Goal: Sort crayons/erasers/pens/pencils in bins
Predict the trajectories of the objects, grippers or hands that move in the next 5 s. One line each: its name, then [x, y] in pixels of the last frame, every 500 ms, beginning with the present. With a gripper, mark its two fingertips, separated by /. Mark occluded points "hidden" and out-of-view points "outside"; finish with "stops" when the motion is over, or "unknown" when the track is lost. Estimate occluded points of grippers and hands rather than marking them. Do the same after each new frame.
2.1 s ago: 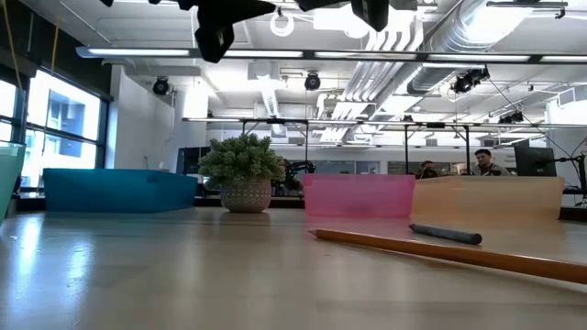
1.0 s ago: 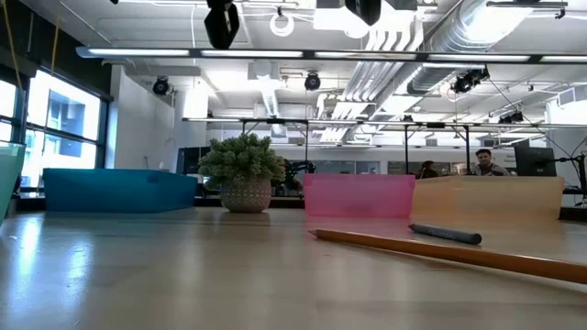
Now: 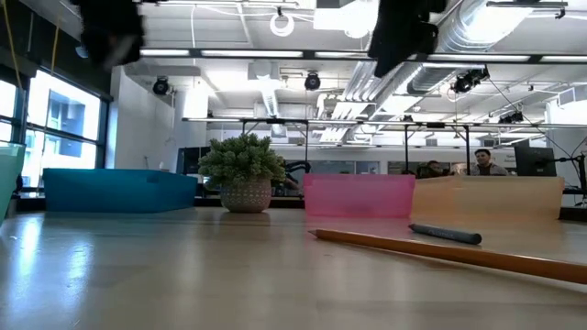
robot's left gripper: [155, 57]/[155, 55] outside outside outside outside outside outside outside outside outside outside
robot's right gripper: [371, 58]/[376, 75] [411, 84]/[413, 93] [464, 99]/[457, 103] [567, 115]/[549, 119] outside outside outside outside outside outside outside

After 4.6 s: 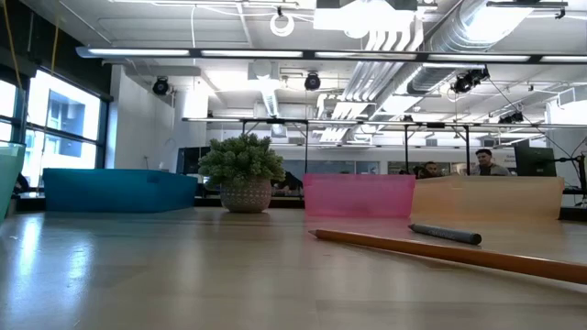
green eraser: hidden hidden [426, 76] [365, 90] [366, 135] [371, 185] [373, 212] stops
robot's left gripper: outside [181, 7]/outside [208, 25]/[212, 12] [222, 39]/[226, 30] [218, 49]/[221, 43] stops
robot's right gripper: outside outside [433, 79]/[436, 84] [354, 76]/[357, 79] [361, 132]/[364, 133] [370, 171]/[375, 171] [357, 161]/[374, 164] [349, 126]/[371, 137] [386, 121]/[413, 133] [422, 152]/[450, 160] [423, 209]/[455, 213]

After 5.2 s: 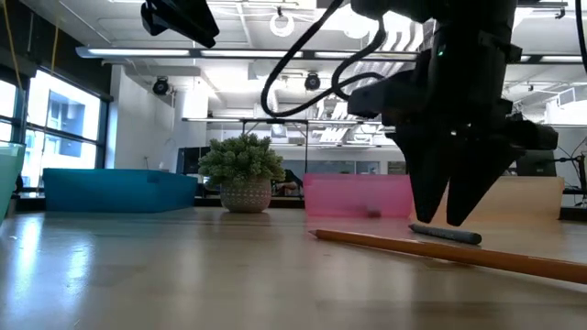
dark gray crayon: [446, 234] [446, 234] [447, 233] [447, 215] [421, 135] hidden hidden hidden hidden hidden hidden
robot's left gripper: [217, 51]/[220, 44] [217, 51]/[220, 44] [211, 52]/[215, 41] [179, 42]/[178, 24] [166, 60]/[163, 39] outside outside outside outside outside outside
robot's right gripper: [427, 220]/[453, 222] [434, 237]/[448, 237] [449, 236]/[451, 236] [451, 230]/[453, 230] [426, 154]/[427, 155] [374, 11]/[375, 14] outside outside outside outside outside

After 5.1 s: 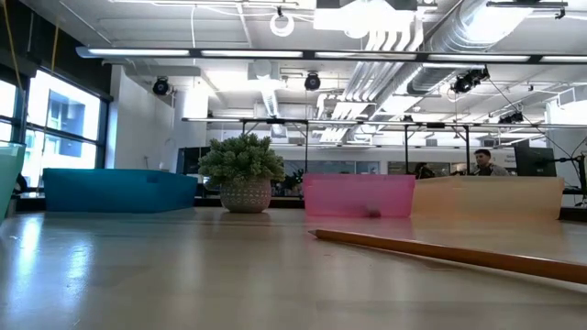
robot's right gripper: outside outside outside outside outside/[422, 13] [466, 55]/[488, 85] [534, 121]/[557, 142] outside outside outside [548, 141]/[549, 142]

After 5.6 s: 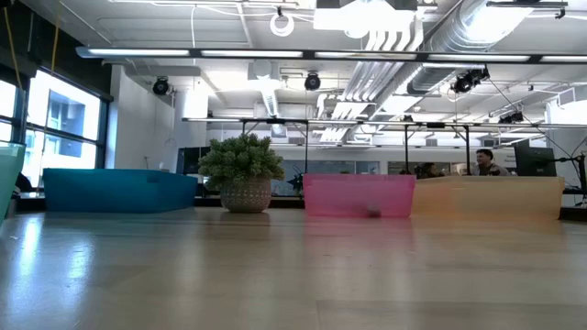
orange pencil: hidden hidden hidden hidden hidden hidden hidden [146, 33] [132, 70] [132, 113] [127, 144]
robot's left gripper: outside outside outside outside outside outside outside [155, 43]/[156, 42] [130, 80]/[131, 80] [130, 118]/[130, 118] [123, 148]/[125, 149]
robot's right gripper: outside outside outside outside outside outside outside outside/[244, 5] [243, 11]/[256, 29] [264, 50]/[275, 60] [304, 67]/[313, 72]

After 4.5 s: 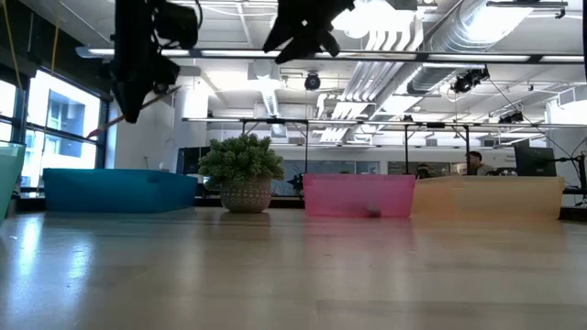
orange pencil: [132, 113] [127, 144] hidden hidden hidden hidden hidden hidden hidden hidden hidden
robot's left gripper: [130, 118]/[130, 118] [123, 148]/[125, 149] [121, 153]/[127, 154] [168, 101]/[173, 98] [193, 31]/[193, 31] [199, 26]/[199, 26] [162, 10]/[162, 10] [146, 30]/[146, 30] [152, 55]/[152, 55] stops
robot's right gripper: [264, 50]/[275, 60] [304, 67]/[313, 72] [319, 76]/[327, 80] [326, 56]/[335, 62] [337, 26]/[345, 35] [349, 25]/[357, 35] [382, 17]/[384, 21] [394, 18]/[394, 18] [431, 10]/[431, 10] [460, 20]/[460, 20] [466, 61]/[466, 61]

